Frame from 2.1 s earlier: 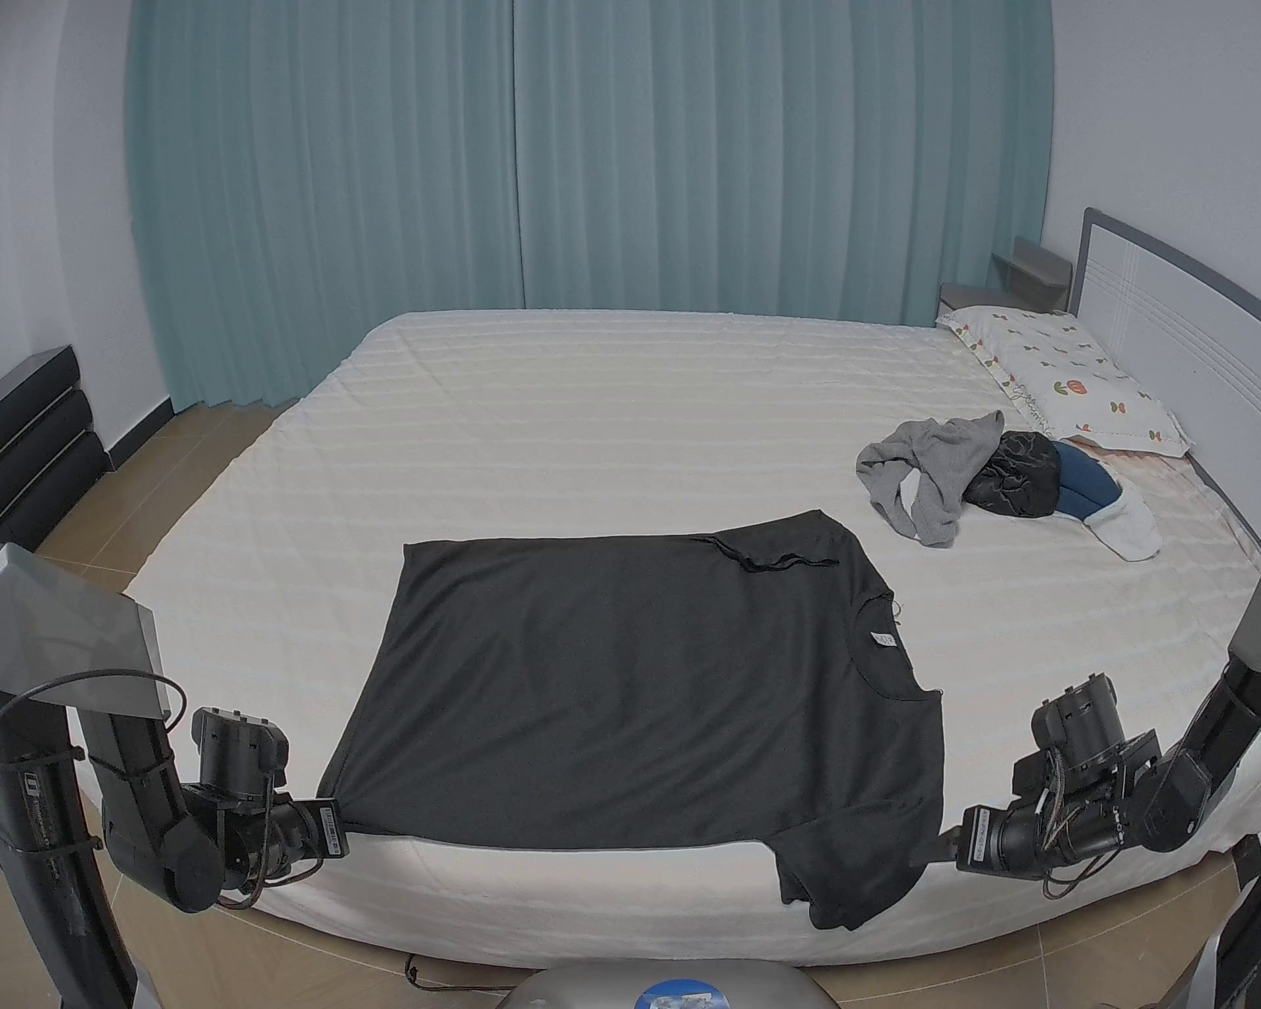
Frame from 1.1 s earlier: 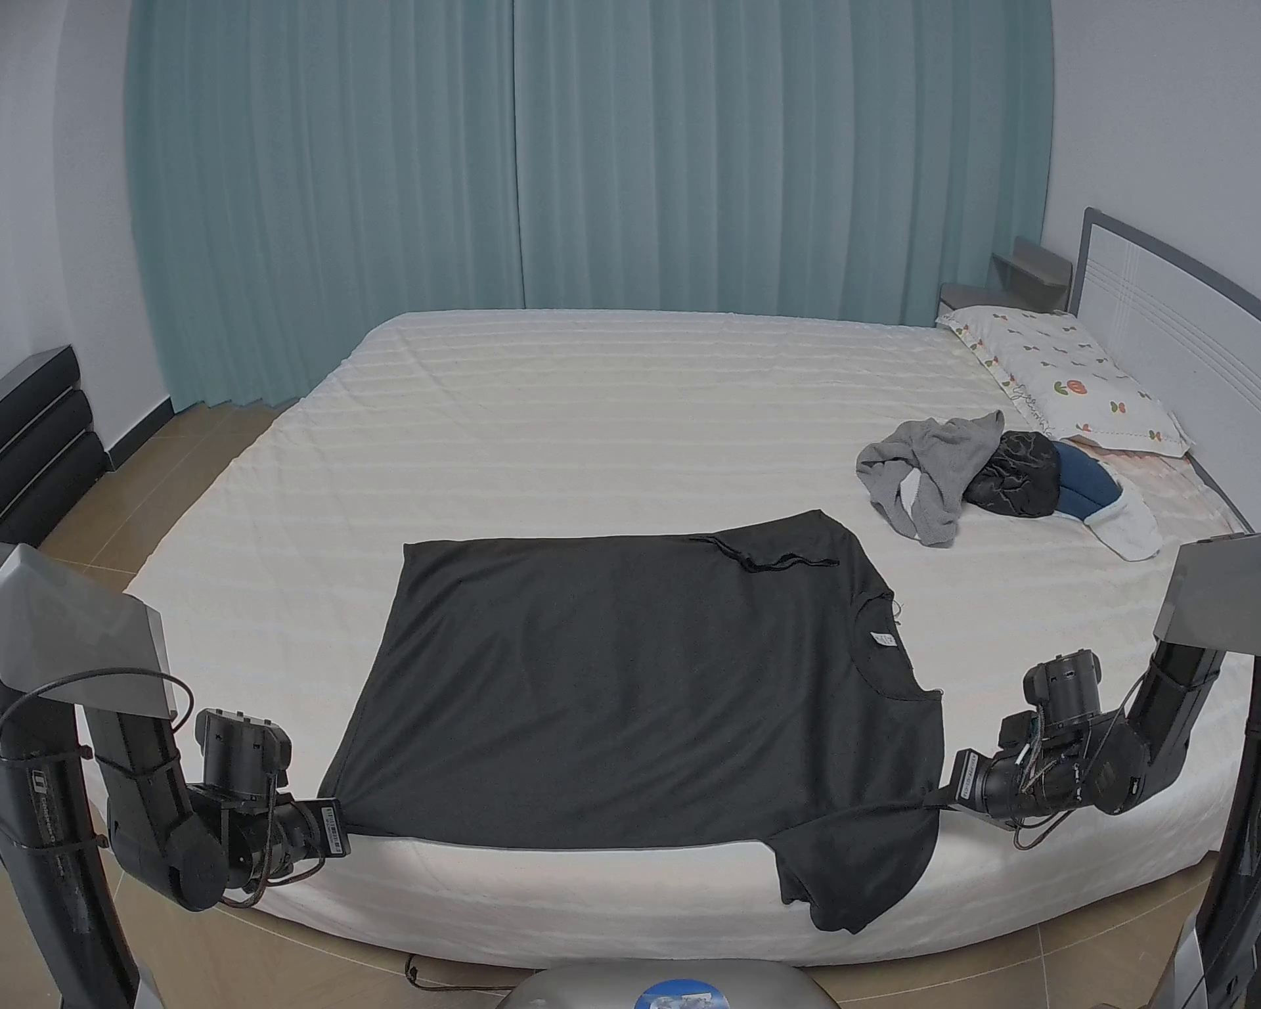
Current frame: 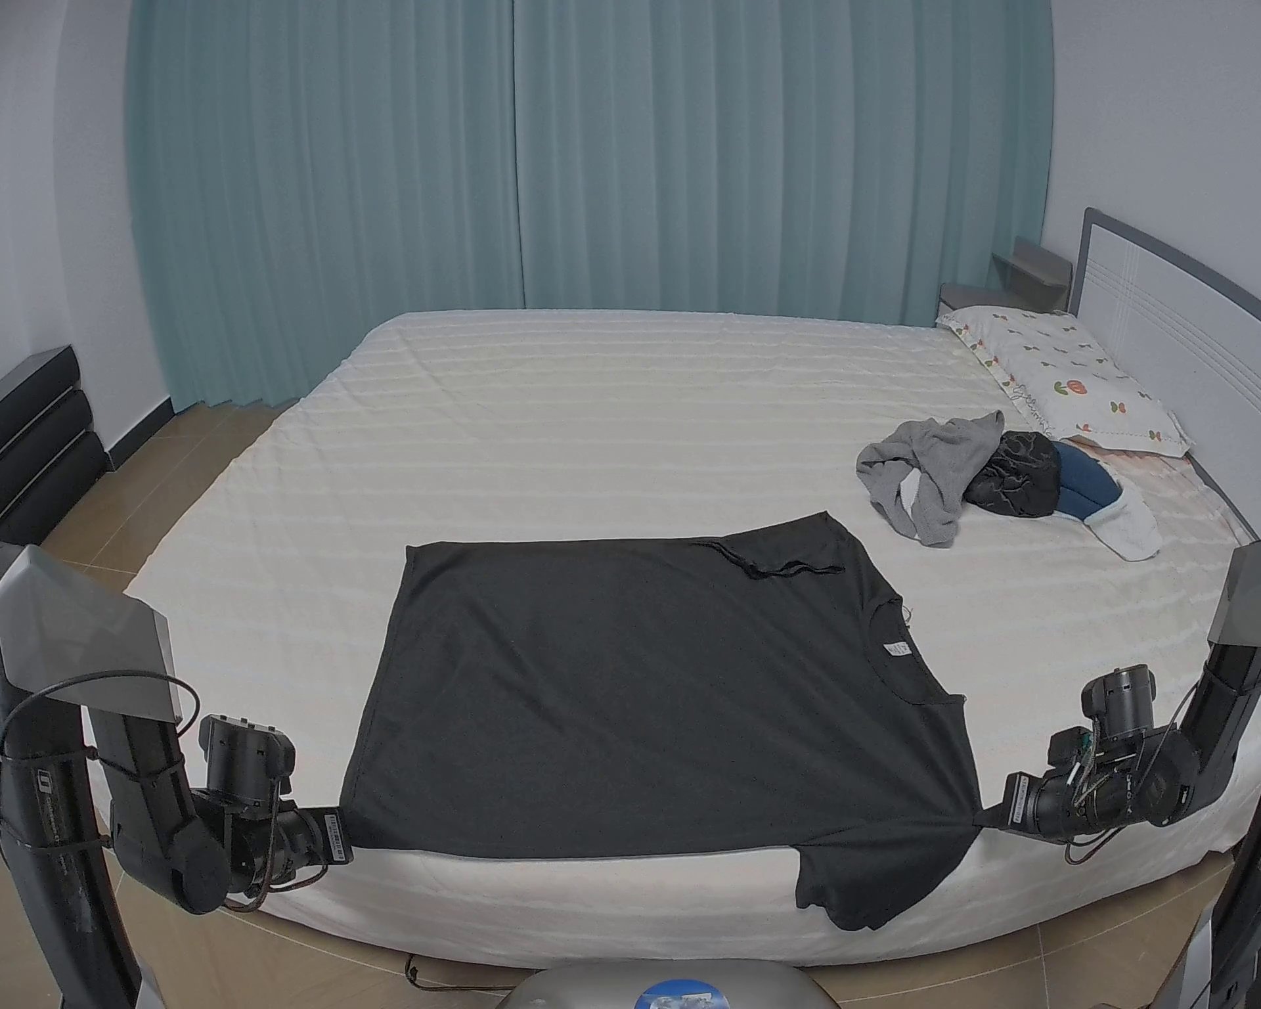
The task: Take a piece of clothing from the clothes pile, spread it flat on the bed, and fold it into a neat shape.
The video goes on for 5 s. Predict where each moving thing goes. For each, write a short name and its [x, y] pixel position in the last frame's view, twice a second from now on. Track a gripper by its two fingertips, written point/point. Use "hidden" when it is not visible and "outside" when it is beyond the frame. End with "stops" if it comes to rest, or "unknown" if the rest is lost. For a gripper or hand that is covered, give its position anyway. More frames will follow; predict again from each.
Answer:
black T-shirt: [678, 705] [676, 708] [676, 708] [676, 735] [676, 747] [676, 749] [676, 756] [676, 767] stops
robot's left gripper: [312, 825]/[337, 824] [285, 790]/[366, 776] [282, 753]/[359, 728] [278, 743]/[354, 714] [279, 733]/[353, 703] [281, 740]/[356, 711] [287, 740]/[358, 705] [302, 746]/[371, 708] [332, 743]/[393, 693] [365, 735]/[415, 674] [373, 737]/[424, 676]
robot's right gripper: [981, 812]/[986, 813] [968, 757]/[1021, 788] [972, 729]/[1021, 764] [968, 731]/[1018, 766] [966, 733]/[1016, 768] [965, 734]/[1015, 769] [943, 721]/[991, 764] [890, 650]/[942, 699] [830, 588]/[883, 640] [805, 573]/[855, 624] [794, 509]/[839, 557]

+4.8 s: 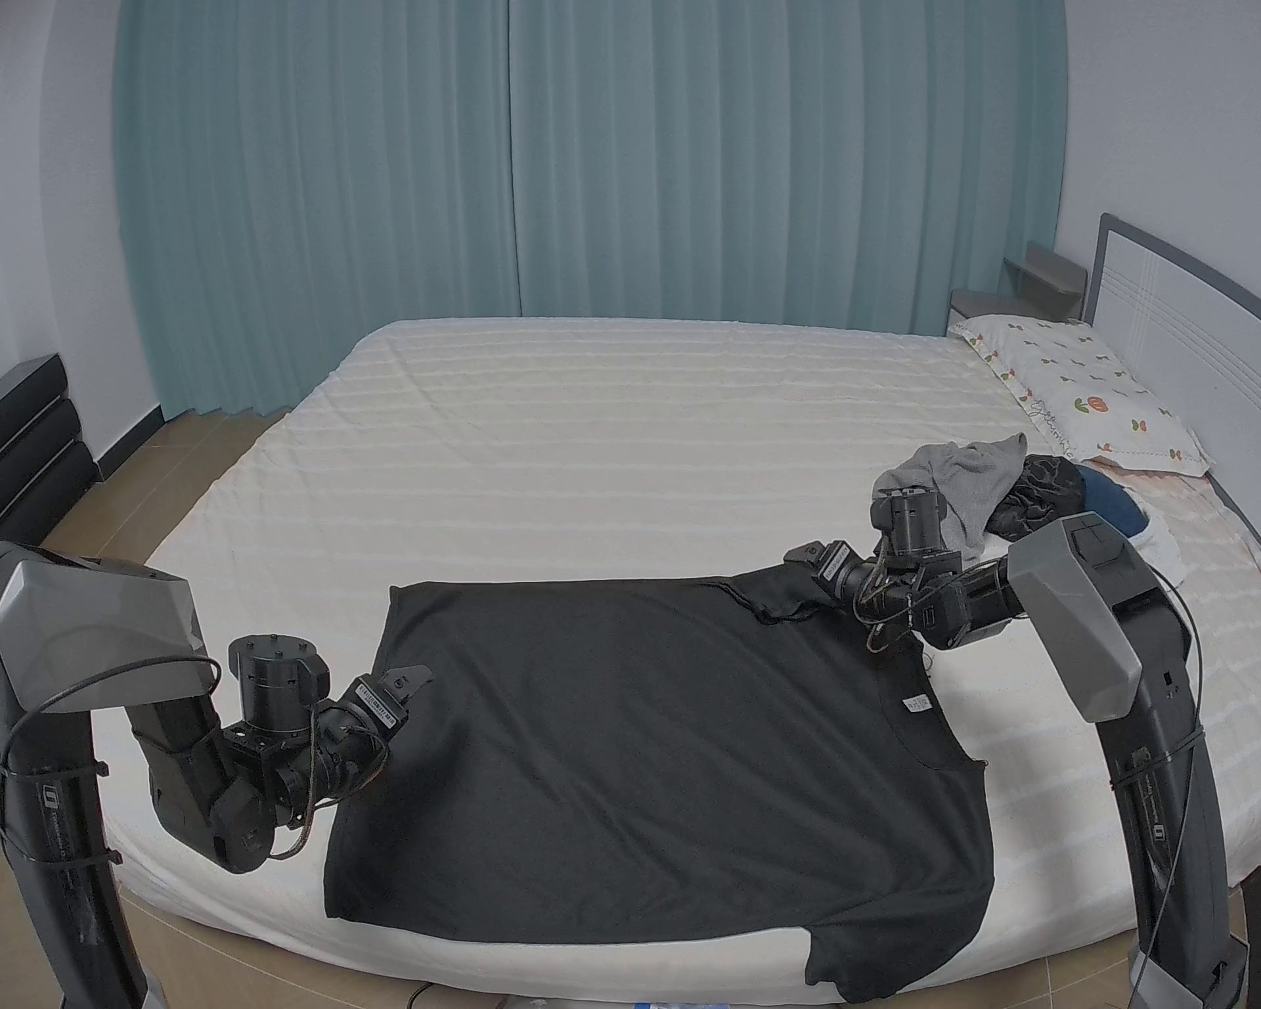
robot's left gripper: [373, 735]/[424, 675] [373, 737]/[424, 677] [348, 690]/[394, 626] [358, 605]/[404, 541] [372, 587]/[416, 530] [394, 588]/[408, 571] [398, 581]/[400, 578] [374, 550]/[376, 546] [376, 542]/[378, 539] [381, 560]/[392, 542] [362, 592]/[398, 531]
robot's right gripper: [792, 550]/[840, 599] [825, 444]/[863, 487] [862, 503]/[904, 545] [860, 534]/[902, 575] [849, 551]/[894, 589] [839, 556]/[885, 593] [868, 564]/[870, 566] [894, 521]/[896, 523] [892, 518]/[895, 521] [877, 541]/[891, 552] [878, 553]/[924, 590]

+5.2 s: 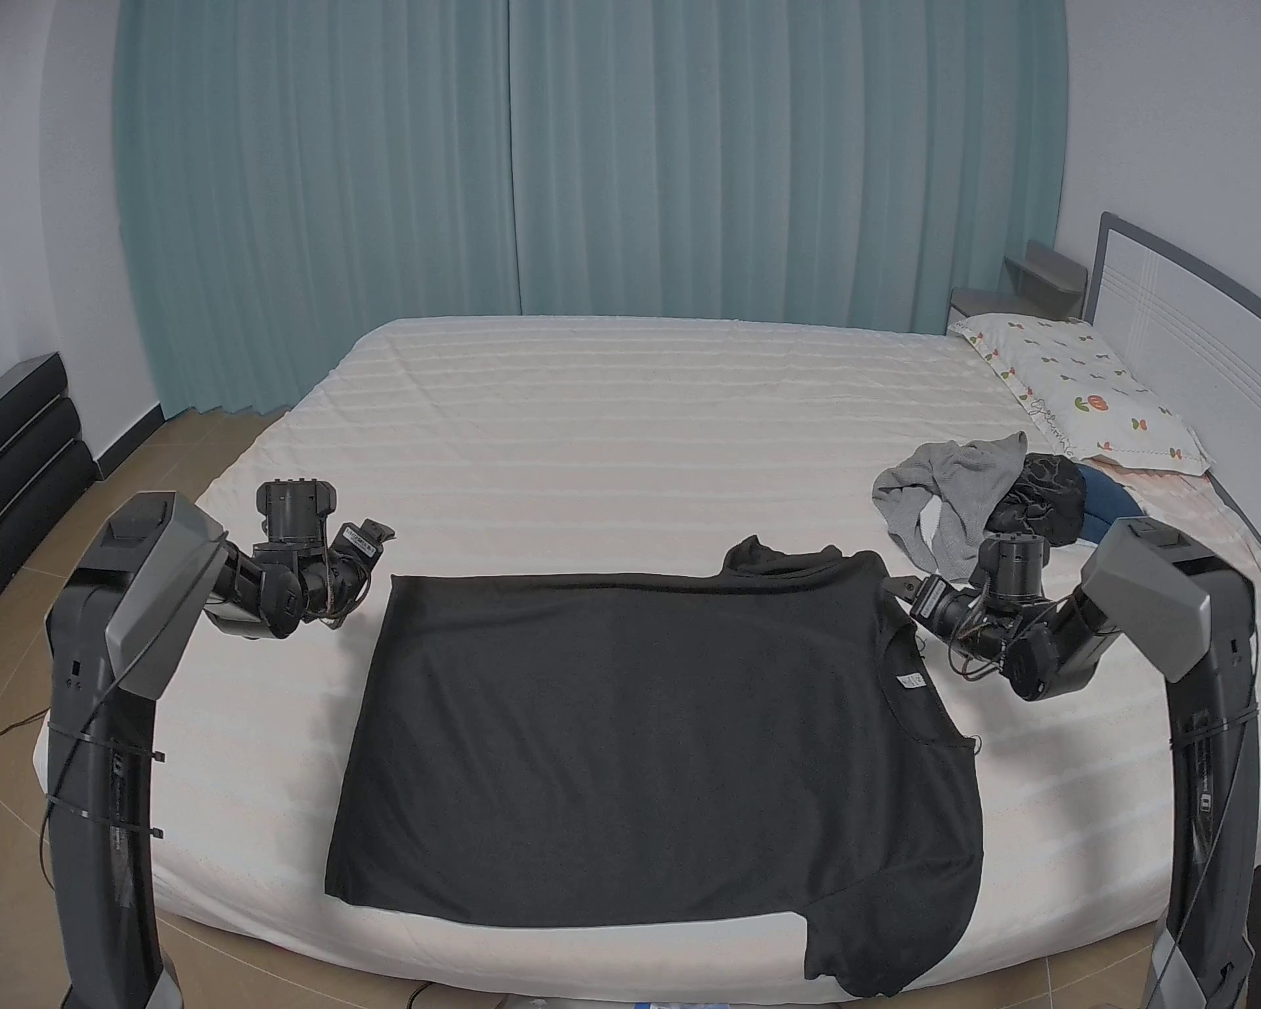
black T-shirt: [672, 757] [672, 757] [672, 725] [672, 702] [672, 702] [672, 701] [671, 701] stops
robot's left gripper: [355, 601]/[392, 538] [336, 699]/[382, 630] [329, 765]/[379, 695] [335, 782]/[392, 734] [338, 794]/[397, 762] [346, 808]/[412, 783] [366, 807]/[374, 804] [348, 806]/[352, 805] stops
robot's right gripper: [891, 577]/[939, 616] [931, 650]/[976, 698] [945, 711]/[986, 764] [943, 727]/[984, 779] [933, 740]/[976, 790] [932, 737]/[973, 787] [932, 740]/[974, 790] [935, 749]/[978, 796] [928, 735]/[972, 781] [951, 724]/[954, 727] [948, 688]/[950, 691]

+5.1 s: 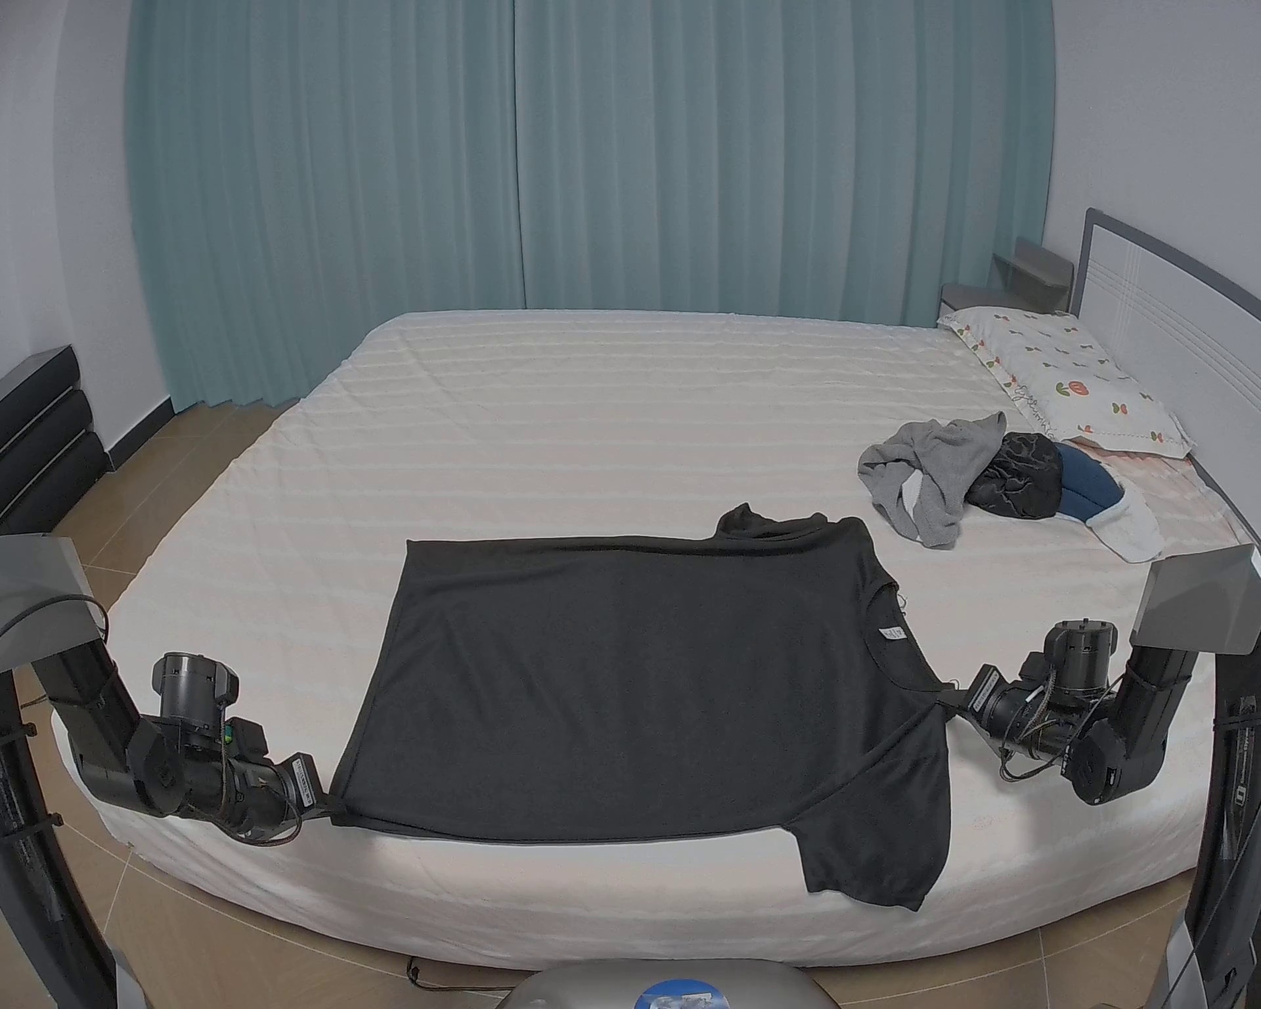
black T-shirt: [664, 692] [664, 692] [664, 692] [666, 693] [667, 693] [669, 698] [670, 706] [673, 721] [674, 739] [673, 749] [672, 755]
robot's left gripper: [340, 809]/[343, 807] [340, 809]/[343, 807] [340, 809]/[343, 807] [340, 809]/[343, 807] [340, 809]/[343, 807] [334, 814]/[338, 813] [327, 832]/[331, 831] [319, 851]/[323, 850] [304, 867]/[308, 868] [295, 888]/[299, 890] [285, 868]/[290, 869]
robot's right gripper: [946, 687]/[950, 692] [939, 703]/[979, 745] [914, 767]/[955, 798] [911, 780]/[941, 802] [947, 806]/[950, 808] [960, 827]/[963, 828] [972, 843]/[975, 844] [985, 868]/[988, 868] [997, 880]/[1000, 880] [1006, 885]/[1009, 884] [1013, 868]/[1016, 867]

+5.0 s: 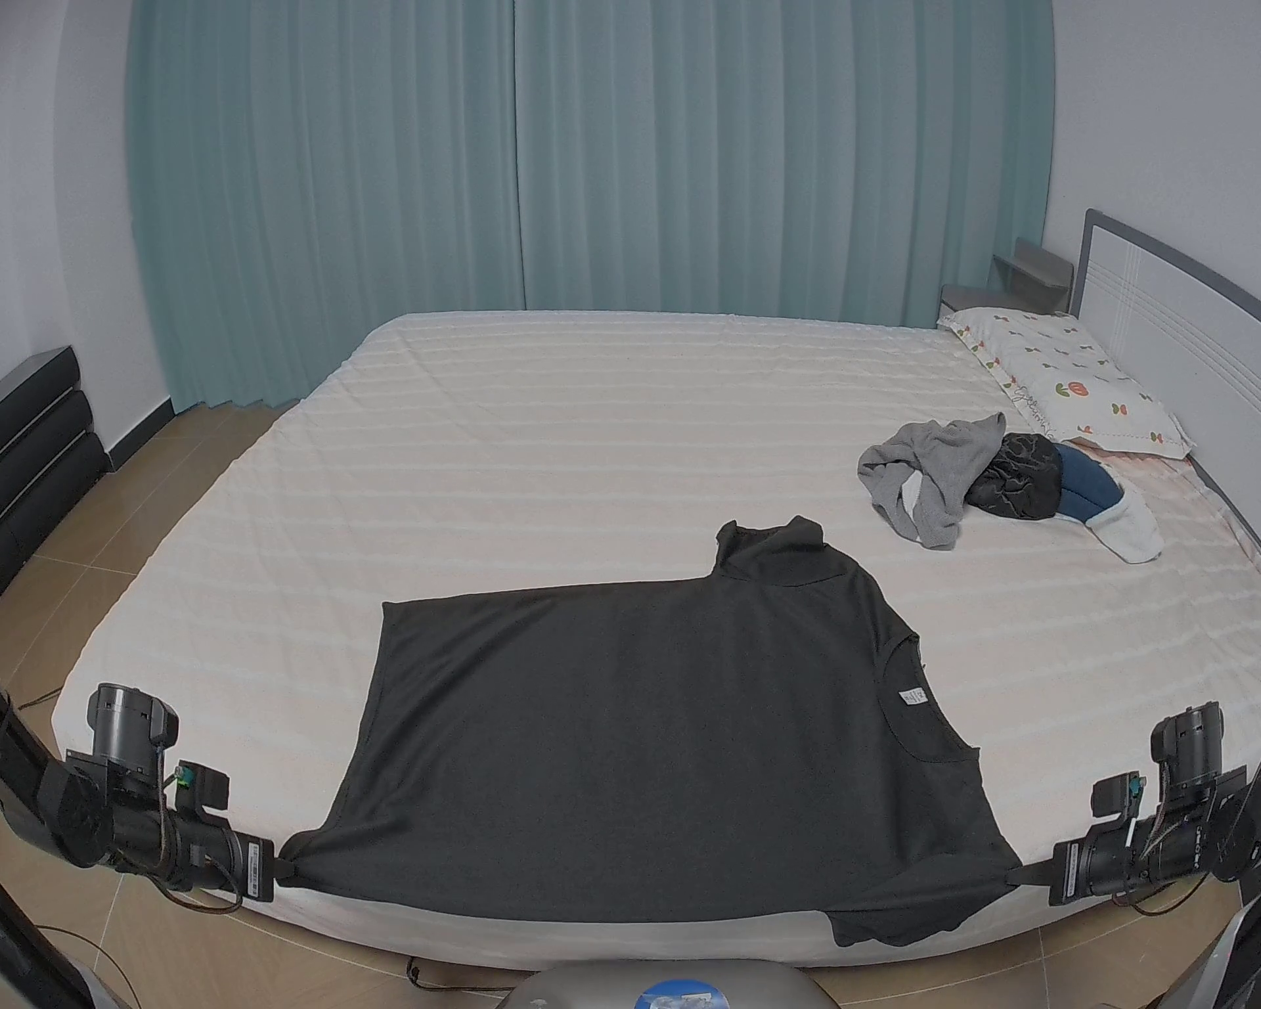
black T-shirt: [672, 755] [668, 708] stops
robot's left gripper: [285, 868]/[290, 869] [305, 773]/[309, 772] [309, 745]/[313, 744] [294, 734]/[298, 733] [291, 741]/[296, 740] [315, 732]/[319, 731] [332, 715]/[336, 713] [344, 713]/[348, 711] [342, 713]/[389, 689] [329, 717]/[389, 668] [320, 718]/[373, 657]
robot's right gripper: [1013, 868]/[1016, 867] [1018, 760]/[1021, 760] [1008, 725]/[1011, 726] [1002, 728]/[1006, 729] [1004, 718]/[1007, 718] [988, 698]/[991, 699] [968, 675]/[971, 676] [960, 674]/[963, 675] [928, 666]/[955, 674] [926, 642]/[979, 684] [938, 637]/[980, 695]

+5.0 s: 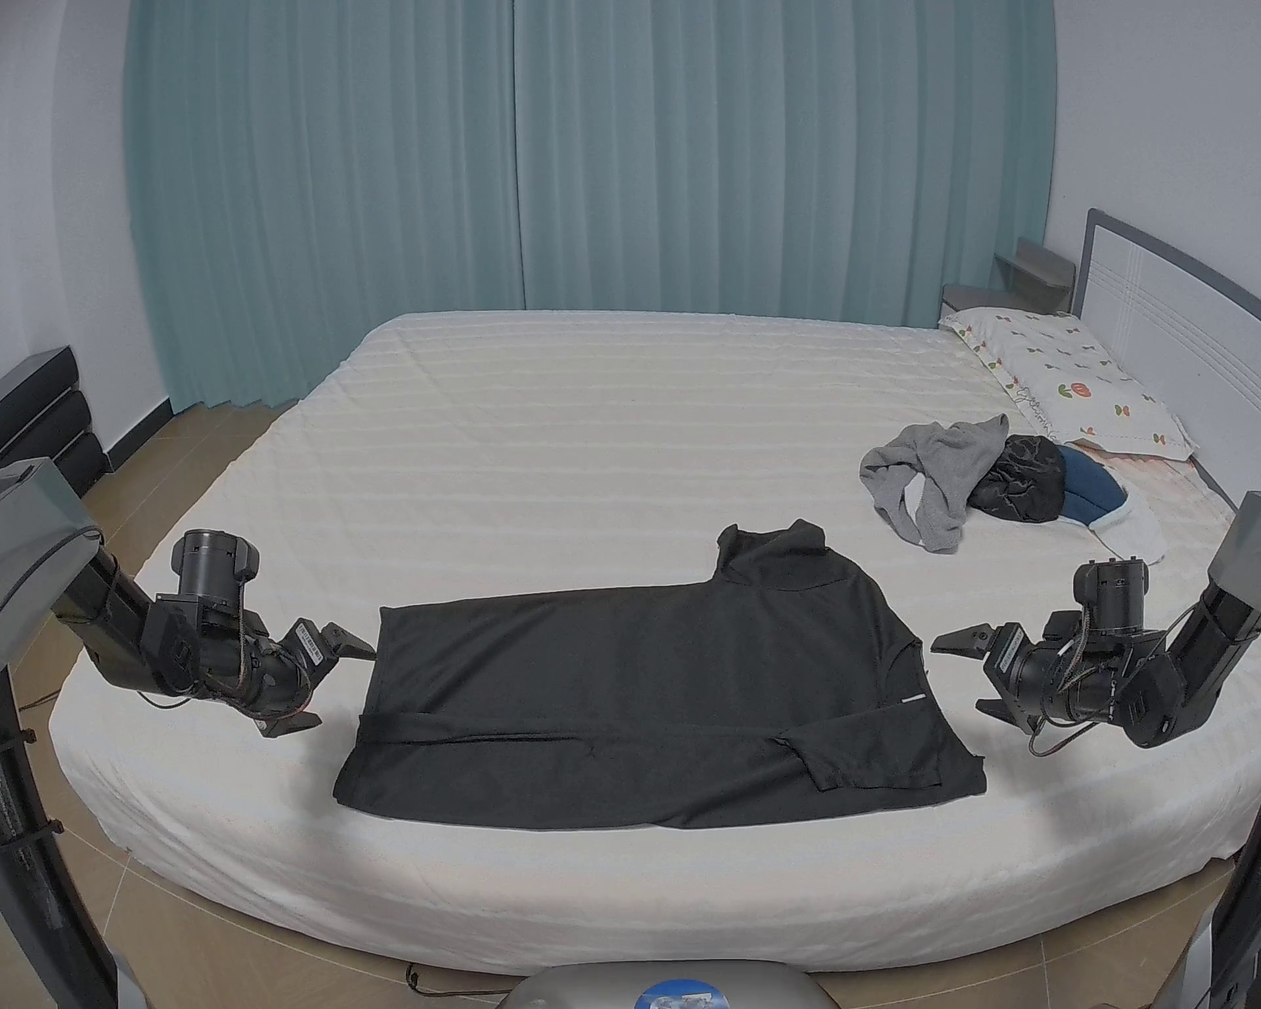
black T-shirt: [668, 704] [670, 733] stops
robot's left gripper: [320, 718]/[373, 657] [353, 746]/[413, 685] [407, 788]/[479, 736] [402, 755]/[473, 704] [372, 688]/[427, 624] [351, 705]/[407, 649] [360, 730]/[421, 681] [379, 721]/[383, 718] [352, 709]/[356, 706] [355, 694]/[392, 658] [368, 726]/[430, 699]
robot's right gripper: [938, 637]/[980, 695] [936, 665]/[978, 723] [932, 671]/[975, 728] [930, 674]/[973, 730] [921, 670]/[965, 724] [921, 677]/[965, 730] [920, 680]/[964, 733] [925, 677]/[968, 731] [924, 666]/[971, 714] [911, 662]/[959, 705] [912, 673]/[960, 717]

